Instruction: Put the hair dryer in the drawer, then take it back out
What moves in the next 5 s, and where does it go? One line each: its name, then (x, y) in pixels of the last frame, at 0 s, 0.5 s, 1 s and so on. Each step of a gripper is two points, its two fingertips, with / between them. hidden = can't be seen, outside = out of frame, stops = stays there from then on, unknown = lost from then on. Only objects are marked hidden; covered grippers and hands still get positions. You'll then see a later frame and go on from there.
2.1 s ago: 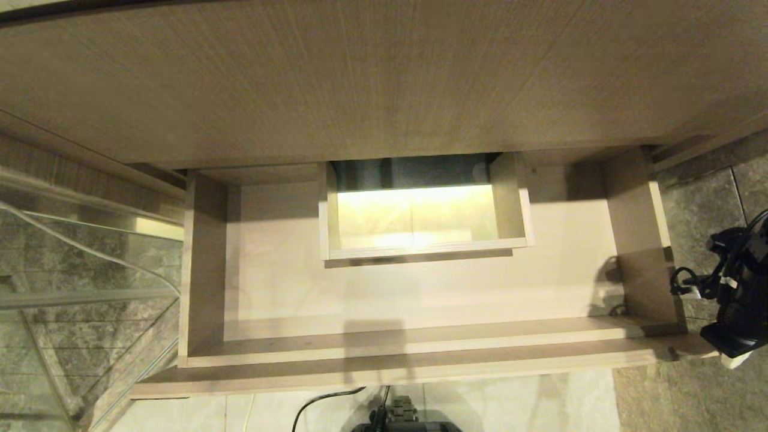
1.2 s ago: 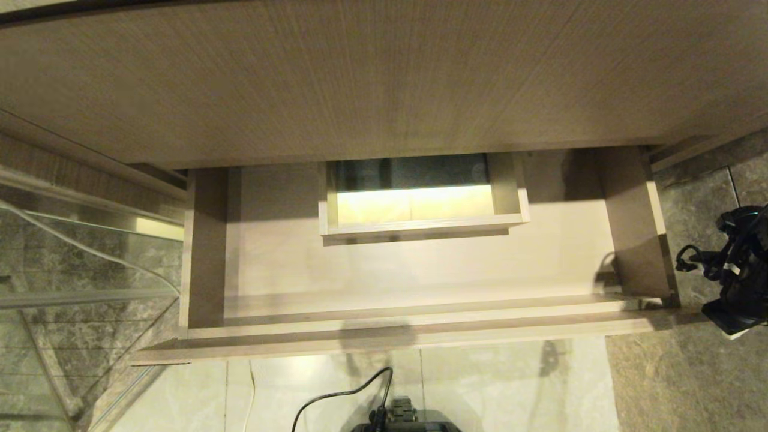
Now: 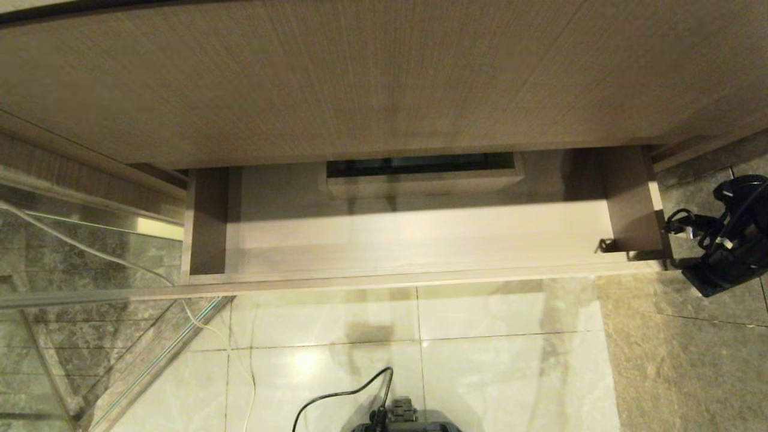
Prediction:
light wooden drawer: (421, 217) (421, 208) (419, 196) (419, 192) (419, 191) (418, 187) (418, 184) (419, 189) (420, 195) (421, 204) (422, 217)
robot's right gripper: (692, 296)/(693, 296) (688, 278)/(689, 277) (690, 263)/(691, 262) (696, 240)/(697, 239) (700, 228)/(701, 228) (696, 213)/(697, 212) (687, 204)/(688, 204) (687, 203)/(688, 202) (697, 213)/(698, 212) (702, 262)/(703, 261) (693, 283)/(694, 282)

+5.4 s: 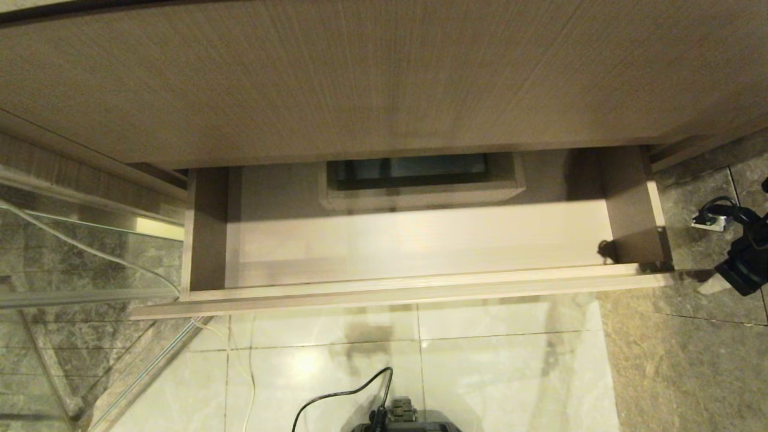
light wooden drawer: (422, 227) (421, 210) (419, 192) (416, 173) (415, 166) stops
robot's right gripper: (693, 287)/(694, 287) (692, 271)/(693, 270) (687, 223)/(688, 223) (690, 196)/(691, 196) (694, 196)/(695, 195) (720, 223)/(721, 223) outside outside outside outside outside

